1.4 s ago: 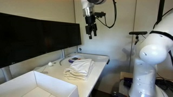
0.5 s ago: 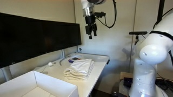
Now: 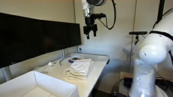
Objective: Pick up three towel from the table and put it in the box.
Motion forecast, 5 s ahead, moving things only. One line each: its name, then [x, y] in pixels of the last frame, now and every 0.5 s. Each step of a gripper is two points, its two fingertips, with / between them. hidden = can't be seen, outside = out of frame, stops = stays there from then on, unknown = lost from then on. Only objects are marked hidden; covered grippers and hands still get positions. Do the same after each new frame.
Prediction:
gripper: [95, 37]/[89, 39] [93, 40]/[84, 41] [87, 44]/[78, 43] [86, 48]/[79, 45] [87, 52]/[80, 49] [92, 58]/[85, 55] [96, 58]/[88, 56] [98, 61]/[91, 58] [95, 61]/[87, 59] [91, 60]/[84, 58] [91, 60]/[84, 58]

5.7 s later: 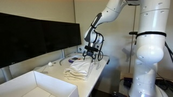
white towel: [80, 66] [79, 66] [78, 66] [77, 66] [76, 65] [74, 64] [71, 62] [67, 56] [63, 50] [51, 48] [35, 53]
gripper: [92, 62]/[84, 60] [87, 63]/[80, 61] [84, 63]/[76, 61] [81, 62]/[77, 61] [76, 58]/[75, 57] [74, 55]/[72, 55] [70, 50]/[68, 50] [66, 43]/[64, 42] [61, 35]/[59, 35] [47, 32]/[45, 31] [30, 34]/[26, 34]

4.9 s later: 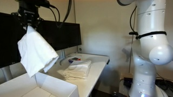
white towel: [36, 53] [27, 59] [21, 77] [14, 87] [10, 93] [11, 93] [15, 93] [25, 92] [35, 92] [38, 92] [41, 92]
gripper: [32, 34]/[28, 33] [19, 34]/[14, 34] [11, 51]/[4, 52] outside outside outside [5, 90]/outside [18, 88]/[14, 90] [30, 86]/[24, 88] [42, 81]/[27, 88] [46, 73]/[30, 81]

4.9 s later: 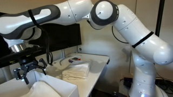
white towel: [41, 92] [41, 92] [41, 92] [42, 92] [44, 93] [45, 94] [44, 93] stops
gripper: [45, 75]/[30, 83] [44, 73]/[28, 82] [41, 79]/[24, 88] [37, 87]/[19, 96] [40, 92]/outside [43, 93]/outside [39, 89]/outside [33, 66]/[14, 74] [37, 49]/[20, 51] [51, 42]/[38, 41] [69, 40]/[59, 38]

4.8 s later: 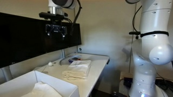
gripper: [62, 40]/[51, 39] [78, 42]/[70, 40] [87, 46]/[79, 44] [86, 48]/[79, 46] [86, 53]/[78, 51] [89, 57]/[81, 55] [92, 58]/[85, 56] [95, 61]/[87, 59] [96, 62]/[88, 60] [92, 62]/[85, 60] [87, 64]/[80, 61]

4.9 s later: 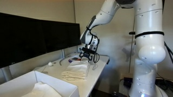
white towel: [77, 68] [76, 68] [76, 68] [75, 68] [75, 68] [74, 68] [71, 68] [71, 68] [71, 68] [68, 66] [64, 64]
stack of folded white towels: [76, 72] [76, 72] [75, 72] [75, 72] [75, 73] [73, 73] [72, 73] stops
gripper: [88, 63]/[81, 61] [86, 63]/[79, 61] [88, 62]/[81, 60] [88, 63]/[81, 61] [86, 65]/[79, 62] [83, 64]/[77, 62] [79, 63]/[77, 62] [79, 63]/[78, 62] [77, 62]/[76, 61] [70, 58]/[69, 58] [62, 54]/[61, 53]

